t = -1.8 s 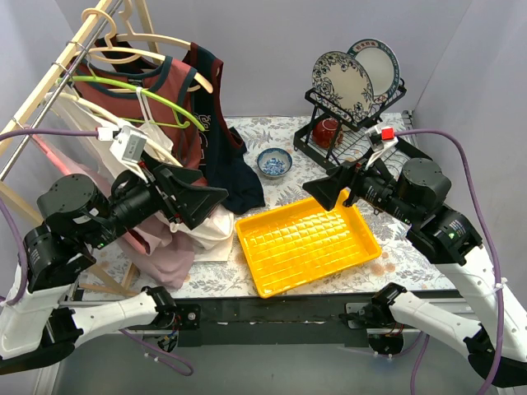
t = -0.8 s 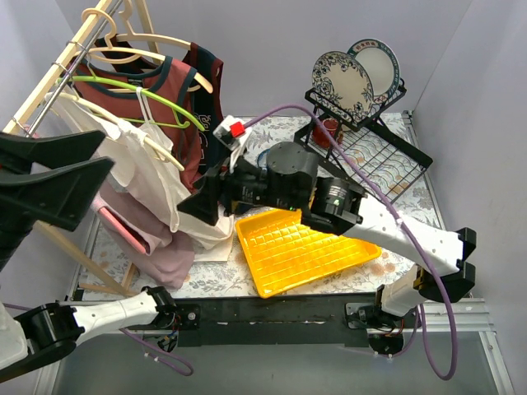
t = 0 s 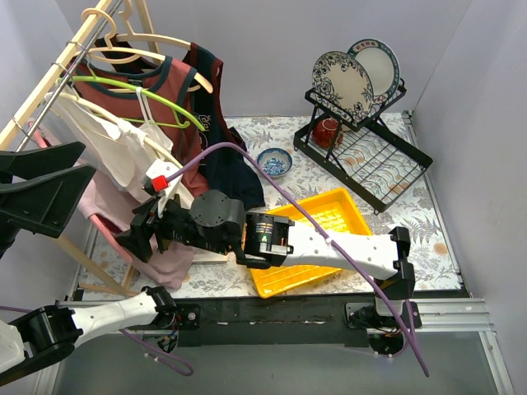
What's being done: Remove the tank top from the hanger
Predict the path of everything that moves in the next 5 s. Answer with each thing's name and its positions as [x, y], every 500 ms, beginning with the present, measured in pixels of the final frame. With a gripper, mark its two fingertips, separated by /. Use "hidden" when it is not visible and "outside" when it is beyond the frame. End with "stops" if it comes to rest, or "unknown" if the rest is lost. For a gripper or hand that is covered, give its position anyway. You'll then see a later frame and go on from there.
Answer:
mauve tank top: [132, 222] [133, 221] [133, 221] [132, 221] [130, 220] [128, 218] [136, 210] [150, 203] [164, 207] [172, 213] [182, 213]
pink hanger: [76, 191] [77, 189] [78, 183] [78, 176] [79, 172] [80, 167] [98, 158] [133, 161] [158, 170] [170, 174] [181, 174]
robot's left gripper: [85, 139]/[94, 158] [87, 140]/[98, 159] [83, 142]/[92, 160] [83, 140]/[93, 158] [85, 136]/[95, 155] [74, 131]/[80, 151] [76, 129]/[86, 146] [96, 133]/[121, 141] [137, 132]/[161, 138] [166, 137]/[168, 137] [176, 133]/[176, 133]
robot's right gripper: [113, 237]/[133, 211] [111, 232]/[135, 202] [107, 235]/[130, 210] [115, 224]/[127, 210] [118, 210]/[122, 206] [121, 204]/[125, 200] [142, 205]/[146, 201] [182, 209]/[186, 205] [207, 219]/[209, 215] [214, 220]/[216, 216] [240, 224]/[261, 195]

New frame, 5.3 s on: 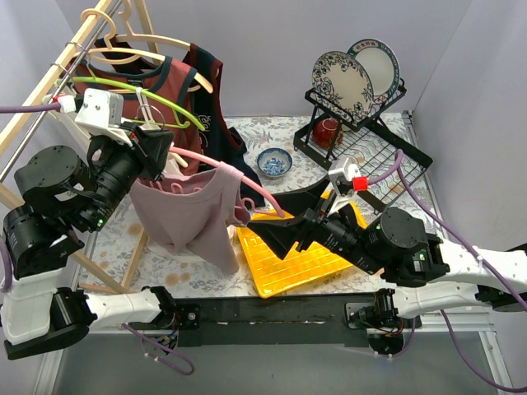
mauve tank top: [189, 211] [186, 209] [185, 208] [180, 208] [179, 210] [190, 212] [208, 223] [213, 227] [238, 214] [270, 192] [298, 190]
pink hanger: [189, 173] [183, 168] [182, 169] [180, 171] [178, 175] [180, 176] [185, 172] [195, 162] [185, 182] [162, 207] [151, 219]
robot's left gripper: [172, 130]/[172, 130] [165, 129]/[165, 129] [164, 130]/[165, 130] [164, 133]/[164, 133] [153, 138]/[153, 138] [150, 136]/[150, 136] [151, 136]/[152, 136] [142, 125]/[143, 125] [145, 124]/[145, 124] [98, 142]/[98, 142] [87, 147]/[87, 148]
robot's right gripper: [248, 221]/[267, 196] [246, 195]/[267, 170] [208, 203]/[233, 180] [198, 197]/[228, 177] [214, 177]/[214, 177] [254, 173]/[254, 173] [283, 176]/[283, 176] [298, 179]/[298, 179] [264, 189]/[264, 189] [279, 122]/[279, 122] [330, 103]/[330, 103]

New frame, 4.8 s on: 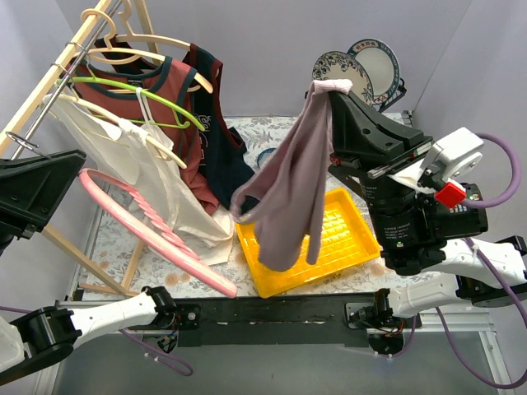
mauve tank top: [292, 177] [308, 217] [304, 208] [307, 228] [307, 233] stops
pink hanger: [147, 224] [160, 209] [176, 212] [187, 206] [189, 200] [191, 194] [190, 190] [189, 190] [186, 191] [182, 194] [150, 195]
robot's left gripper: [83, 147]/[83, 147] [106, 145]/[106, 145] [126, 145]/[126, 145] [134, 142]/[134, 142] [136, 139]/[136, 139] [143, 138]/[144, 139] [152, 143]/[152, 144] [172, 151]/[172, 151] [173, 151]/[173, 151] [117, 132]/[137, 146] [74, 127]/[64, 159]
robot's right gripper: [335, 83]/[335, 83] [304, 139]/[304, 139] [314, 139]/[314, 139] [317, 190]/[317, 190] [303, 220]/[303, 220] [284, 218]/[313, 209] [323, 196]/[336, 161] [239, 194]/[249, 168] [256, 200]/[257, 196] [252, 204]/[253, 200] [209, 203]/[210, 200]

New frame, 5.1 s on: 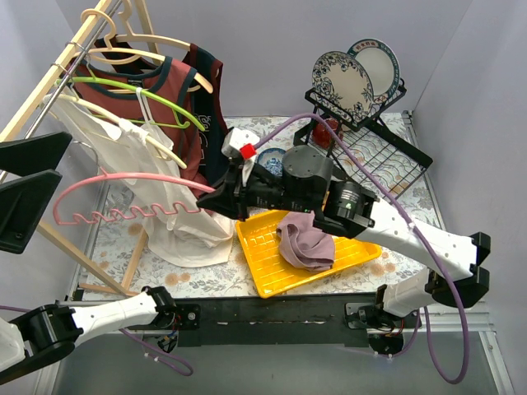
pink hanger: [138, 196] [97, 177] [87, 167] [83, 165] [77, 169] [80, 180] [84, 185] stops
cream hanger: [114, 126] [114, 126] [112, 126] [112, 126] [112, 126] [112, 126] [112, 126] [112, 126] [109, 124] [107, 119] [109, 115]
robot's left gripper: [70, 130]/[57, 163] [54, 135]/[39, 174] [59, 137]/[47, 174] [59, 136]/[48, 171] [53, 135]/[43, 169] [74, 135]/[79, 161] [87, 138]/[97, 162] [97, 141]/[112, 165] [102, 143]/[118, 167] [91, 144]/[106, 168] [82, 142]/[96, 165]
robot's right gripper: [195, 202]/[197, 198] [164, 189]/[166, 184] [151, 183]/[153, 178] [149, 180]/[151, 175] [139, 187]/[141, 183] [157, 205]/[171, 177] [176, 145]/[195, 120] [155, 163]/[170, 139] [153, 157]/[158, 149] [153, 151]/[155, 147] [156, 148]/[158, 145]

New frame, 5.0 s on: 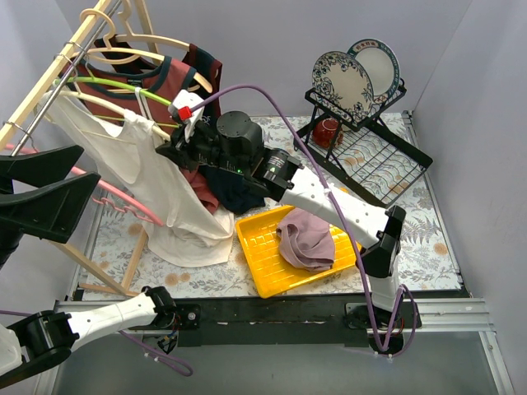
white tank top: [154, 185] [155, 184] [163, 185] [173, 192] [180, 199] [187, 205] [193, 207] [198, 207] stops
cream hanger: [109, 115] [113, 113] [127, 118] [144, 134] [157, 147] [170, 160] [183, 163] [195, 165] [197, 160] stops
green hanger: [132, 101] [130, 100] [129, 102] [127, 101] [123, 99] [120, 97] [119, 97] stops
white thin-strap camisole: [161, 165] [161, 165] [161, 165] [158, 165] [155, 165] [152, 165] stops
robot's left gripper: [83, 143]/[98, 166] [72, 139]/[86, 157] [95, 129]/[119, 135] [129, 121]/[161, 122] [154, 120]/[178, 122] [167, 122]/[170, 122] [173, 126]/[173, 126] [177, 129]/[177, 129] [180, 125]/[180, 125] stops
robot's right gripper: [156, 148]/[158, 145] [165, 150]/[167, 146] [186, 157]/[188, 154] [224, 181]/[226, 177] [231, 189]/[232, 185] [236, 197]/[237, 193] [247, 203]/[259, 178] [285, 178]/[296, 157] [234, 180]/[249, 166] [242, 172]/[259, 159] [239, 171]/[256, 159]

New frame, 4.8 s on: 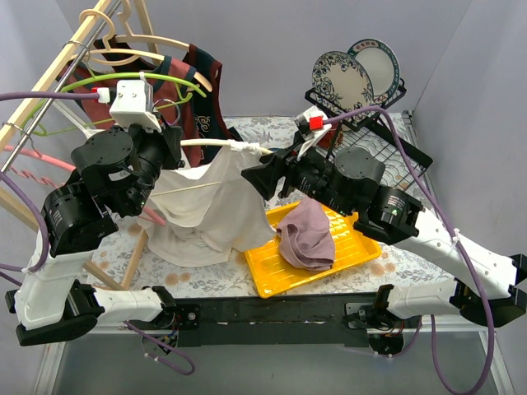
pink hanger: [84, 186] [84, 186] [84, 185] [83, 185] [80, 194] [76, 195] [79, 192] stops
white tank top: [202, 206] [201, 206] [208, 201] [209, 202] [206, 202] [201, 215] [207, 212] [235, 188] [293, 171] [308, 169] [305, 181]
cream hanger: [196, 160] [194, 161] [186, 159] [188, 158] [175, 164] [193, 163] [178, 208] [165, 219] [159, 218] [167, 207] [181, 199]
white thin-strap camisole: [148, 165] [148, 165] [148, 165] [148, 165] [147, 168] [148, 165] [148, 165] [144, 153] [148, 161] [147, 166] [146, 167]
robot's left gripper: [179, 126]/[180, 126] [179, 127]/[179, 127] [161, 128]/[161, 128] [158, 121]/[158, 121] [142, 124]/[142, 124] [163, 116]/[163, 116] [135, 126]/[135, 126] [105, 135]/[105, 135] [94, 136]/[94, 136] [110, 128]/[110, 128] [126, 126]/[126, 126]
robot's right gripper: [241, 171]/[259, 158] [245, 159]/[245, 159] [297, 150]/[297, 150] [298, 162]/[298, 162] [306, 160]/[306, 160] [250, 176]/[250, 176] [239, 151]/[239, 151] [288, 68]/[288, 68] outside outside [324, 25]/[324, 25]

